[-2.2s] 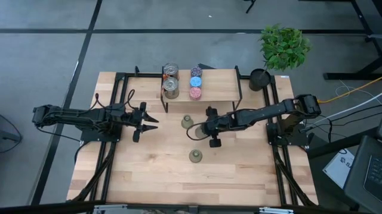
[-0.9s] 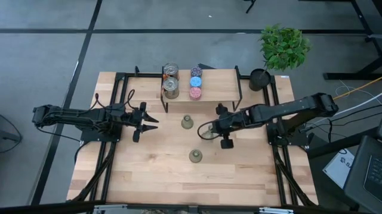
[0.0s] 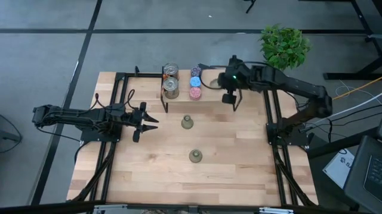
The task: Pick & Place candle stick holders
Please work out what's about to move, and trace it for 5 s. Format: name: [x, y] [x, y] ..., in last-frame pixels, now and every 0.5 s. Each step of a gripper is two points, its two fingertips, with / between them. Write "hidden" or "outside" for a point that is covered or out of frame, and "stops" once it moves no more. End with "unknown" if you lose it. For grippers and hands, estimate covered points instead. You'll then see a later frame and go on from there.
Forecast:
green glass candlestick holder: [218, 83] [221, 72] [220, 72] [218, 75] stops
robot's right gripper: [221, 81]/[221, 80] [222, 69]/[223, 68] [223, 68]/[223, 67] [221, 71]/[221, 70] [220, 72]/[220, 70] [219, 73]/[220, 68] [218, 97]/[219, 91] [212, 147]/[209, 140] [202, 165]/[199, 158] [197, 165]/[195, 159] [197, 160]/[196, 154]

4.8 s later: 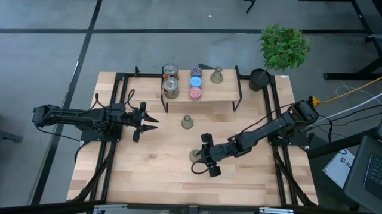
green glass candlestick holder: [195, 156] [198, 155] [201, 153] [205, 152] [207, 151] [207, 151] [207, 151] [213, 151] [216, 148] [219, 136] [220, 110]
robot's right gripper: [197, 161]/[196, 154] [196, 158]/[195, 153] [200, 154]/[200, 152] [209, 152]/[209, 150] [211, 151]/[211, 149] [208, 152]/[209, 150] [208, 152]/[208, 150] [213, 150]/[213, 149] [218, 144]/[218, 144] [223, 133]/[223, 133] [223, 108]/[223, 107]

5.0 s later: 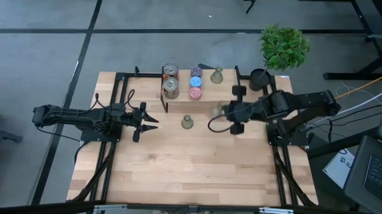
green glass candlestick holder: [220, 110] [219, 93] [218, 89] [218, 87] stops
robot's right gripper: [223, 108]/[223, 107] [225, 88]/[225, 87] [220, 86]/[220, 86] [222, 83]/[222, 83] [223, 81]/[223, 80] [223, 80]/[223, 79] [222, 81]/[223, 79] [220, 83]/[221, 81] [221, 85]/[223, 81] [220, 107]/[222, 102] [212, 145]/[212, 142]

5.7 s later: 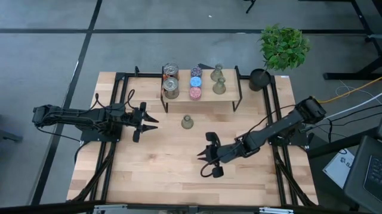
green glass candlestick holder: [187, 122] [187, 122] [187, 122] [187, 122] [187, 122] [192, 129] [199, 140] [200, 142] stops
robot's right gripper: [198, 158]/[198, 155] [189, 160]/[188, 153] [186, 145]/[186, 138] [187, 126]/[188, 120] [188, 123]/[188, 120] [190, 126]/[190, 126] [199, 137]/[199, 136] [202, 141]/[202, 140] [200, 142]/[200, 141] [200, 145]/[200, 142] [199, 147]/[199, 143]

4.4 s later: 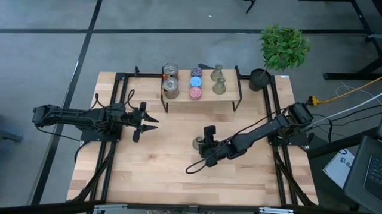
green glass candlestick holder: [199, 143] [198, 144] [199, 145] [202, 146] [210, 146] [217, 141] [218, 122] [222, 103] [223, 96] stops
robot's right gripper: [200, 145]/[200, 142] [199, 147]/[199, 143] [200, 146]/[200, 145] [205, 147]/[205, 146] [210, 147]/[210, 146] [218, 141]/[218, 140] [222, 118]/[222, 118] [226, 97]/[227, 97] [226, 94]/[226, 94] [224, 93]/[224, 93] [223, 91]/[223, 91]

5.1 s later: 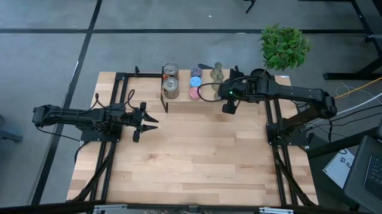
robot's right gripper: [223, 91]/[223, 91] [222, 91]/[222, 90] [222, 90]/[222, 90] [223, 89]/[223, 89] [223, 89]/[223, 89] [223, 90]/[223, 89] [223, 90]/[223, 89] [221, 91]/[222, 88] [222, 90]/[222, 87] [218, 124]/[218, 124] [218, 156]/[218, 156]

